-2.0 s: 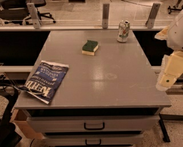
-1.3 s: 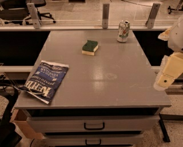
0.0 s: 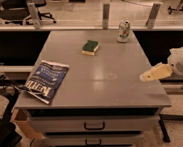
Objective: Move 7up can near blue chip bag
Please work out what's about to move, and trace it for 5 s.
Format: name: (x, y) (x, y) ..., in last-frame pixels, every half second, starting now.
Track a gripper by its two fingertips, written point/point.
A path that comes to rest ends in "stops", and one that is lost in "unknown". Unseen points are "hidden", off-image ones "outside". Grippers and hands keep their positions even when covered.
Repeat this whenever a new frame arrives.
robot gripper: (141, 78)/(170, 51) (139, 60)/(172, 37) (138, 52)/(173, 29) (135, 49)/(169, 26) (129, 42)/(161, 24) (127, 37)/(157, 21) (124, 33)/(153, 18) (121, 30)/(149, 17) (119, 29)/(145, 18) (117, 27)/(138, 19) (118, 25)/(128, 20)

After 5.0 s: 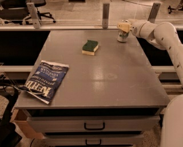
7up can: (124, 31) (124, 31) (123, 31) (124, 28) (126, 24) (125, 26) (120, 34) (111, 44) (100, 52) (89, 58) (85, 63)
robot gripper: (118, 25)/(128, 20) (118, 25)/(127, 21) (118, 25)/(127, 21) (118, 22)/(128, 18) (120, 18)/(130, 13) (118, 20)/(128, 13) (112, 28)/(122, 20) (101, 37)/(113, 28) (90, 45)/(102, 35) (80, 51)/(92, 43) (77, 56)/(88, 47)

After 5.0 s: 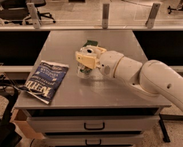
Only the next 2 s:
7up can: (85, 63) (85, 68) (85, 70) (85, 72) (85, 73)
robot gripper: (77, 56)/(88, 47) (76, 61)/(87, 53) (73, 64)/(88, 54) (70, 66)/(89, 53) (67, 68)/(91, 52)

